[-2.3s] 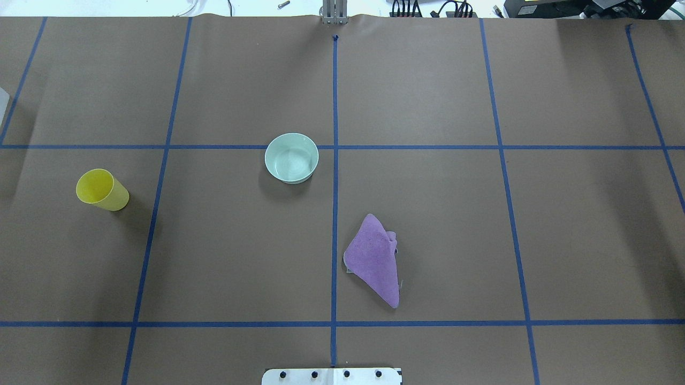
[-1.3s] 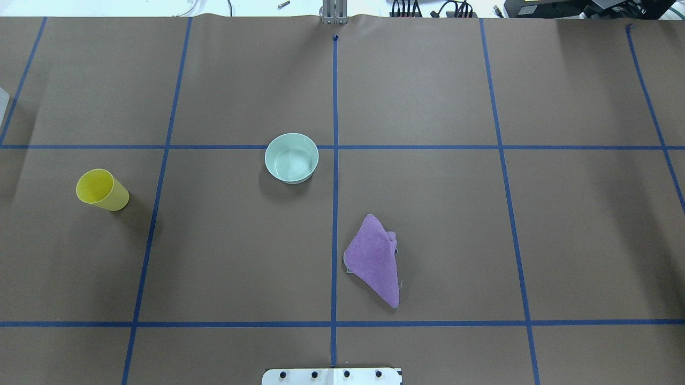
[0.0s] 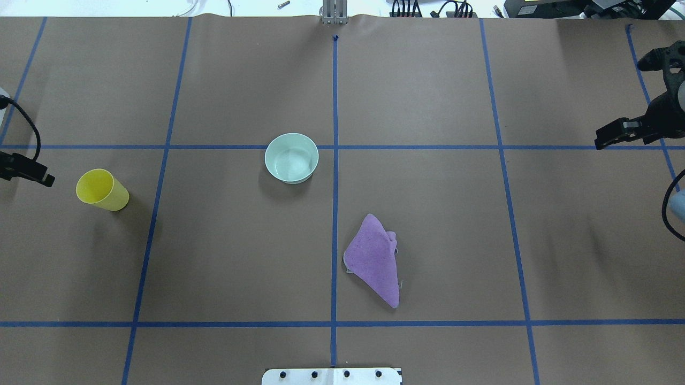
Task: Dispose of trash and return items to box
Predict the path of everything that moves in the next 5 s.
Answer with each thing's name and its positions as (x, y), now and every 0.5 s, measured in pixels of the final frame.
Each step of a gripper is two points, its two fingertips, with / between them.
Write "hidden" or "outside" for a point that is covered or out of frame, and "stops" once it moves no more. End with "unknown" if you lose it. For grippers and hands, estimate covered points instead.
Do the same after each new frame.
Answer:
yellow cup: (103, 190) (103, 190) (103, 190) (105, 188) (81, 164) hidden hidden hidden hidden hidden hidden
robot's left gripper: (15, 181)/(52, 187) (45, 184)/(81, 189) (64, 187)/(93, 192) (89, 188)/(90, 188) (65, 167)/(66, 167) outside outside outside outside outside outside
robot's right gripper: (599, 145)/(643, 139) (596, 147)/(640, 140) (595, 147)/(640, 141) (594, 149)/(639, 142) (594, 148)/(638, 141) (593, 149)/(637, 142) (591, 151)/(636, 144) (588, 152)/(632, 144) stops

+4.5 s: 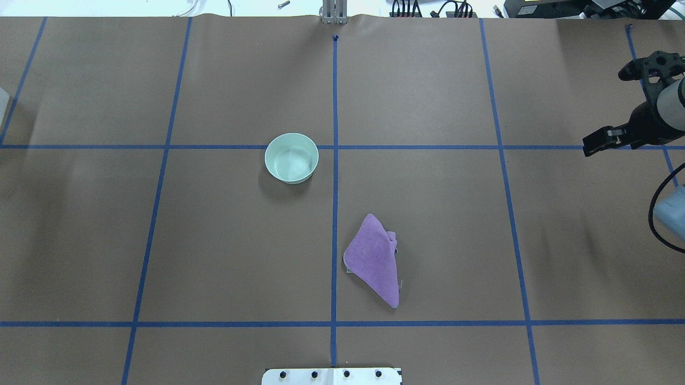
pale green bowl: (291, 158) (291, 158) (291, 158) (291, 158) (291, 158) (292, 158) (294, 154) (250, 122) (145, 83) hidden hidden
robot's left gripper: outside outside (40, 92)/(77, 92) (163, 136)/(198, 136) (229, 165)/(265, 164) (257, 159)/(283, 158) (274, 157)/(275, 156) (245, 125)/(246, 125) (119, 89)/(119, 88) outside outside

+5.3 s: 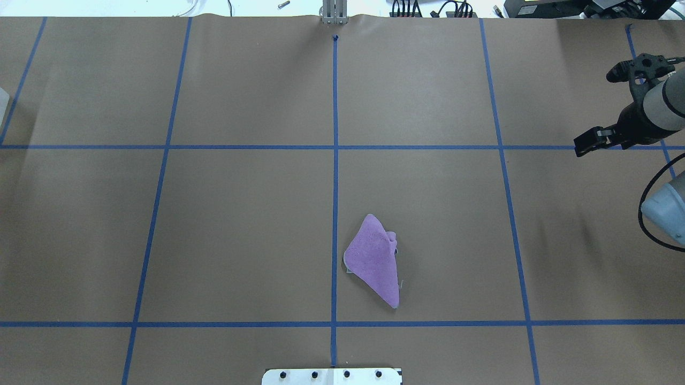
purple cloth: (374, 260) (374, 260) (374, 260) (374, 260) (374, 260) (374, 260) (374, 260) (374, 260) (374, 260) (375, 258) (436, 221)
robot's right gripper: (578, 152)/(621, 144) (578, 152)/(621, 144) (578, 152)/(620, 144) (575, 150)/(618, 143) (525, 154)/(568, 153) (472, 186)/(516, 190) (430, 230)/(477, 235) (382, 253)/(426, 262) (385, 251)/(407, 257) (390, 240)/(391, 240) (410, 205)/(411, 205)

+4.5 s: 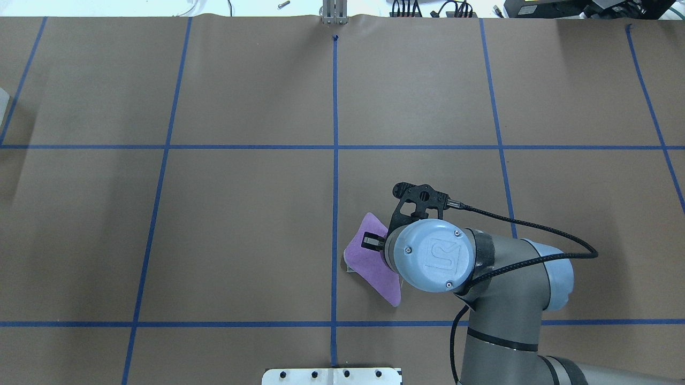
purple cloth: (375, 258) (442, 217) (510, 177) (578, 137) hidden hidden hidden hidden hidden hidden hidden
robot's right gripper: (391, 238)/(392, 238) (414, 200)/(414, 201) (498, 137)/(498, 137) (640, 101)/(641, 101) outside outside outside outside outside outside outside

